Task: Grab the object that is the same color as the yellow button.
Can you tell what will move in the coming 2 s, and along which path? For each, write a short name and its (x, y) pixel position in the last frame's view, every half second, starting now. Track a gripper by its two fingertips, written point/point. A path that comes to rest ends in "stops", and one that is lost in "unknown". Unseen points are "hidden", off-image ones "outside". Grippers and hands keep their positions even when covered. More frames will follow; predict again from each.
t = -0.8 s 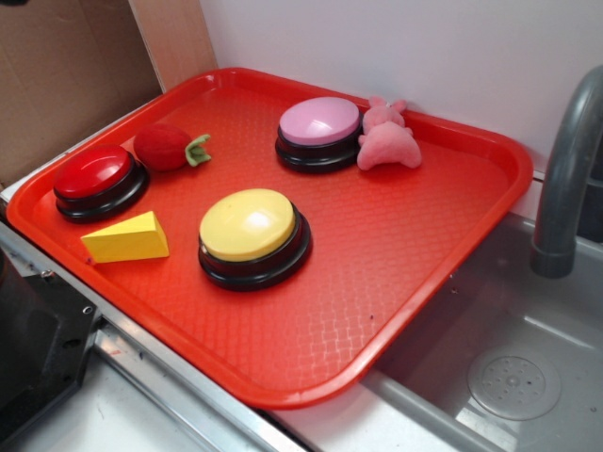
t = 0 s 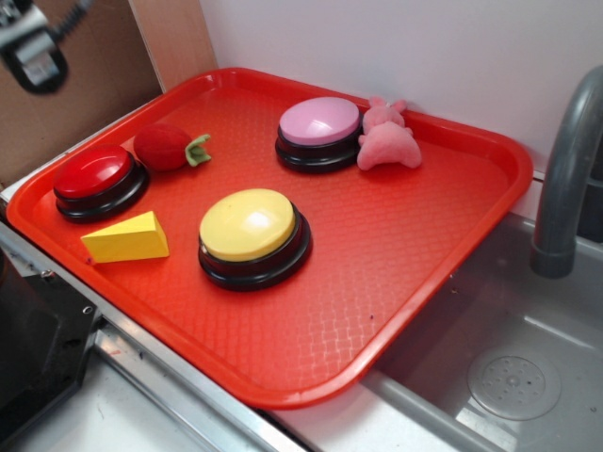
robot's right gripper: (39, 45)/(68, 79) (104, 137)/(126, 178) (123, 205)/(144, 242) (143, 227)/(164, 263) (159, 214)/(171, 238)

